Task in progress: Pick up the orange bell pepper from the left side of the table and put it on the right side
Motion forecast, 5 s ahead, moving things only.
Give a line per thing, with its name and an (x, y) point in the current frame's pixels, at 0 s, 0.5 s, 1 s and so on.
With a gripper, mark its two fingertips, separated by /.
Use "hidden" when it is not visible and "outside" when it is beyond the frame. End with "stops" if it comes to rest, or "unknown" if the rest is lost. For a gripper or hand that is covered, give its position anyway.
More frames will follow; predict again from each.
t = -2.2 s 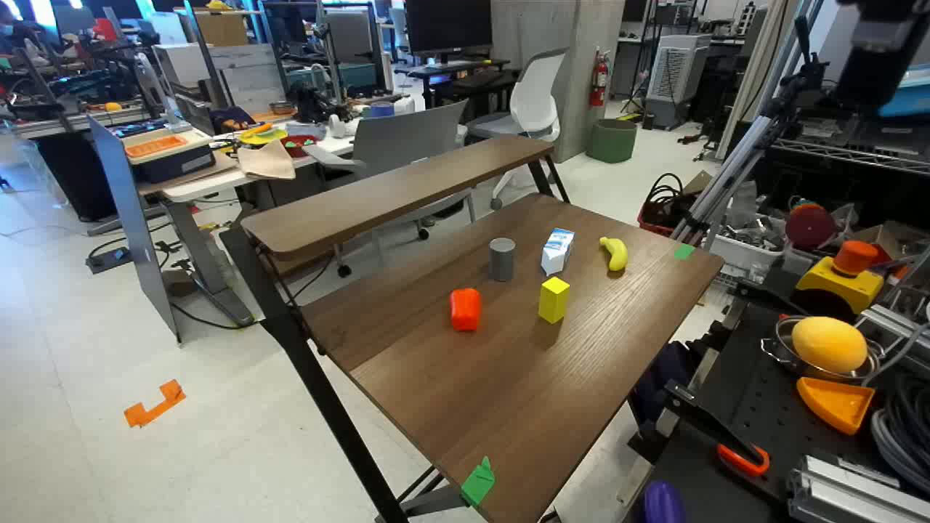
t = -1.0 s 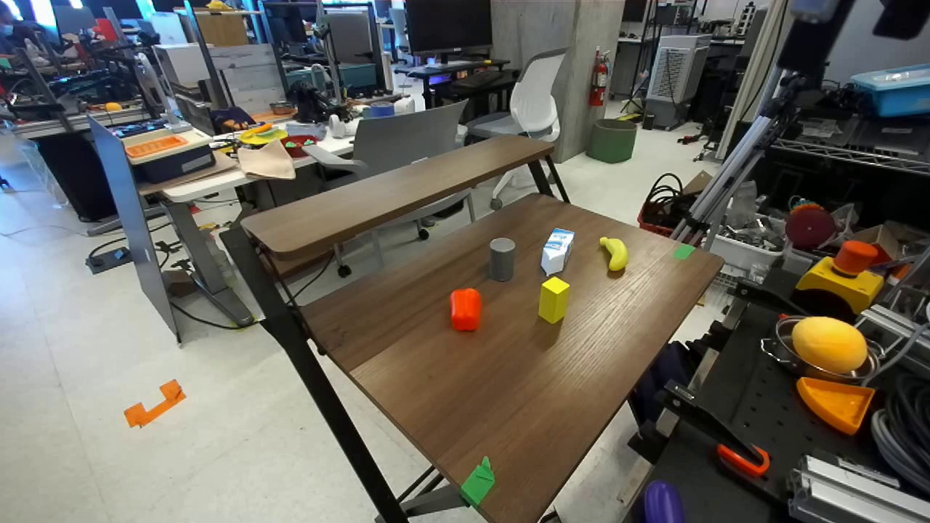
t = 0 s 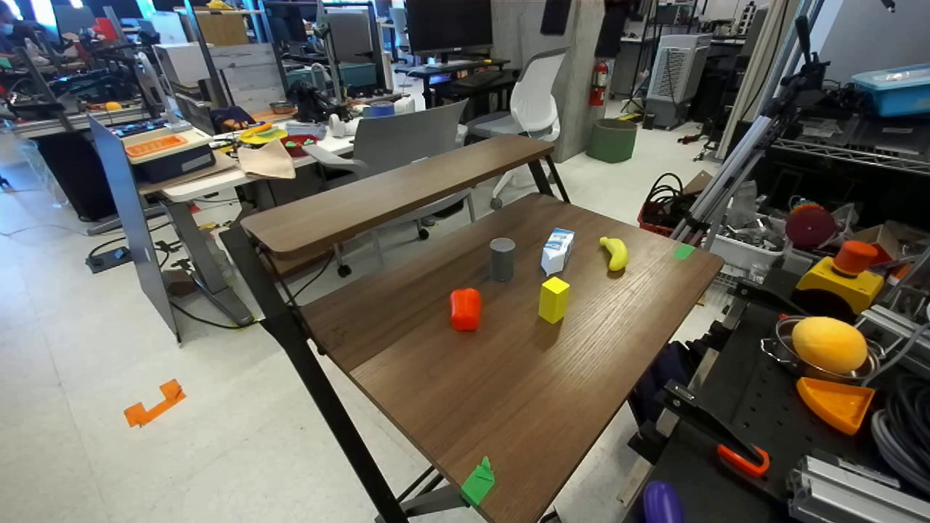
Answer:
orange bell pepper: (465, 309) (465, 309) (465, 309) (465, 309) (465, 309) (465, 309) (465, 309) (463, 310) (461, 311) (490, 275) (524, 235)
gripper: (604, 57)/(556, 38) (552, 172)/(493, 172) (523, 223)/(460, 227) (486, 252)/(424, 254) (477, 277)/(419, 278) (485, 286)/(433, 287) (484, 294)/(433, 296) (481, 302)/(436, 305) (478, 305)/(450, 308) (495, 288)/(462, 295) (542, 239)/(508, 241)

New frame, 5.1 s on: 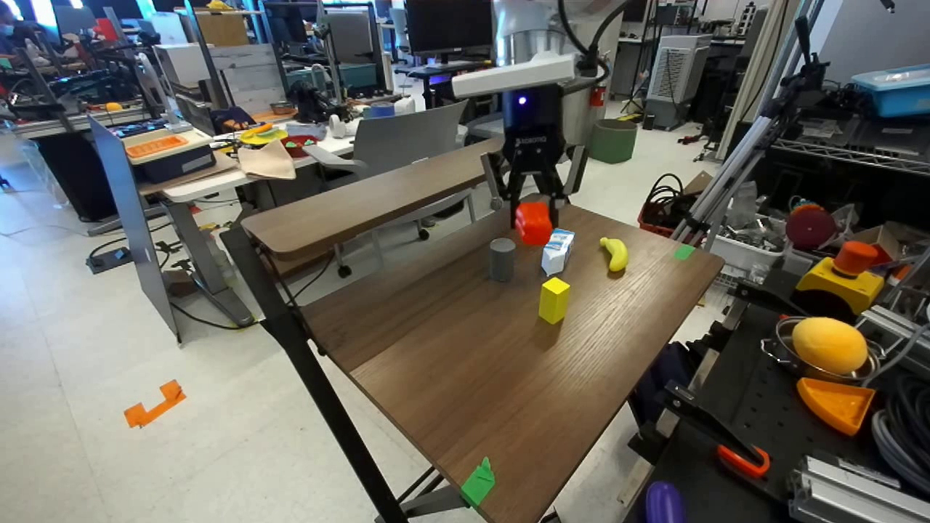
orange bell pepper: (533, 224) (557, 210) (581, 196) (603, 184) (597, 191) (592, 199) (591, 209) (593, 217) stops
gripper: (553, 227)/(520, 227) (574, 193)/(546, 187) (605, 189)/(585, 184) (621, 195)/(602, 196) (608, 213)/(594, 219) (598, 211)/(595, 215) (606, 206)/(609, 206) (604, 228)/(609, 226) (600, 232)/(607, 229) (577, 216)/(584, 211) (545, 193)/(549, 189)

